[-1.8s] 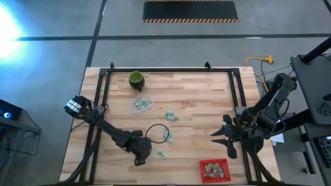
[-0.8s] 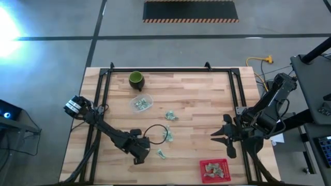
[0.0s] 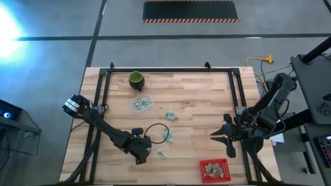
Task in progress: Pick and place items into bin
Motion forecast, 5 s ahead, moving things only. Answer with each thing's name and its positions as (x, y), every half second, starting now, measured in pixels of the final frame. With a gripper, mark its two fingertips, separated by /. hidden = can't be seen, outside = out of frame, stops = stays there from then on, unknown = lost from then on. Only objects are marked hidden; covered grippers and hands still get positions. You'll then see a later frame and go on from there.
robot's left gripper: (147, 147)/(147, 147) (156, 126)/(156, 127) (147, 100)/(147, 100) (142, 99)/(142, 100) (141, 98)/(142, 101) (140, 114)/(141, 116) (146, 130)/(147, 133) (146, 136)/(146, 139) (144, 137)/(144, 140) stops
robot's right gripper: (211, 138)/(211, 136) (211, 138)/(211, 135) (210, 134)/(210, 132) (209, 133)/(210, 131) (209, 130)/(209, 128) (196, 121)/(197, 119) (181, 122)/(180, 121) (174, 121)/(174, 118) (176, 121)/(176, 116) (176, 120)/(176, 116) (175, 119)/(175, 117)

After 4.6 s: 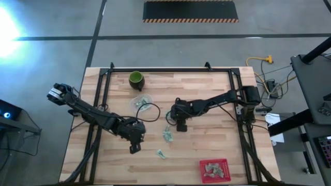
small green packet: hidden hidden hidden hidden (207, 145) (212, 162) (210, 167) (209, 168) (210, 167) stops
robot's left gripper: (143, 138)/(143, 140) (143, 138)/(143, 140) (143, 137)/(143, 139) (145, 131)/(145, 134) (147, 122)/(148, 125) (149, 120)/(150, 122) (152, 120)/(153, 123) (155, 123)/(156, 126) (160, 122)/(161, 125) (163, 112)/(164, 115) (165, 110)/(165, 116)
robot's right gripper: (175, 120)/(175, 116) (175, 118)/(175, 118) (177, 120)/(177, 120) (192, 130)/(192, 130) (208, 145)/(208, 145) (215, 165)/(215, 164) (217, 169)/(217, 169) (217, 170)/(217, 168) (217, 171)/(217, 167) (213, 167)/(213, 163) (210, 148)/(210, 146)

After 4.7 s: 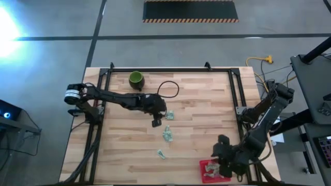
robot's left gripper: (165, 111)/(165, 115) (165, 111)/(166, 117) (167, 108)/(168, 113) (167, 110)/(168, 115) (167, 110)/(168, 116) (167, 111)/(168, 116) (167, 114)/(167, 115) (168, 114)/(168, 114) (165, 110)/(165, 110) (151, 103)/(151, 103) (142, 102)/(142, 102)
robot's right gripper: (212, 160)/(212, 157) (210, 143)/(210, 141) (209, 142)/(210, 140) (209, 142)/(209, 139) (209, 140)/(209, 138) (209, 140)/(209, 138) (208, 139)/(209, 137) (208, 139)/(209, 137) (208, 139)/(209, 136) (208, 136)/(208, 134) (207, 136)/(207, 134)

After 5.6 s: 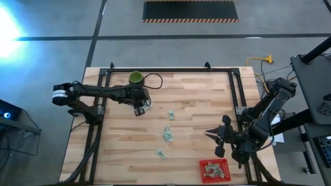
robot's left gripper: (140, 99)/(141, 102) (142, 108)/(144, 111) (143, 112)/(144, 116) (148, 120)/(149, 125) (152, 123)/(153, 127) (150, 127)/(150, 131) stops
robot's right gripper: (206, 134)/(206, 132) (198, 122)/(198, 120) (185, 115)/(186, 111) (185, 111)/(187, 106) (174, 114)/(177, 108) (170, 115)/(173, 109) (168, 116)/(171, 111) (173, 115)/(174, 112) (174, 114)/(174, 114) (176, 118)/(176, 115) (177, 122)/(179, 115)

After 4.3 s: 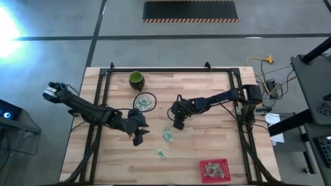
small green packet: hidden hidden (179, 122) (179, 123) (179, 123) (179, 125) (178, 126) (178, 126) (182, 123) (198, 134) (206, 153)
robot's left gripper: (149, 127)/(149, 131) (148, 127)/(149, 131) (148, 127)/(149, 131) (148, 127)/(149, 131) (149, 127)/(150, 131) (149, 127)/(150, 131) (149, 127)/(150, 131) (149, 127)/(150, 131) (149, 127)/(150, 131) (152, 123)/(153, 128) (155, 120)/(156, 125)
robot's right gripper: (175, 117)/(175, 116) (176, 121)/(178, 115) (179, 125)/(180, 118) (181, 125)/(182, 118) (179, 126)/(180, 120) (180, 126)/(180, 122) (180, 125)/(180, 123) (180, 124)/(180, 124) (184, 122)/(184, 122) (199, 133)/(199, 133) (213, 156)/(213, 156)

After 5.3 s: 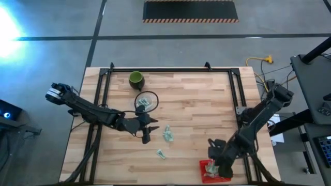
small green packet: (167, 130) (167, 130) (167, 130) (167, 130) (167, 130) hidden hidden hidden hidden hidden (154, 118)
robot's left gripper: (158, 121)/(159, 126) (162, 128)/(162, 132) (162, 127)/(163, 131) (163, 122)/(164, 126) (163, 120)/(165, 124) (167, 126)/(168, 130) (165, 126)/(166, 130) (165, 127)/(166, 130) (166, 128)/(166, 128) (172, 126)/(172, 126) (155, 107)/(155, 107)
robot's right gripper: (215, 165)/(215, 165) (219, 170)/(219, 169) (220, 171)/(220, 167) (214, 165)/(214, 162) (210, 141)/(210, 139) (213, 131)/(213, 128) (212, 131)/(212, 128) stops

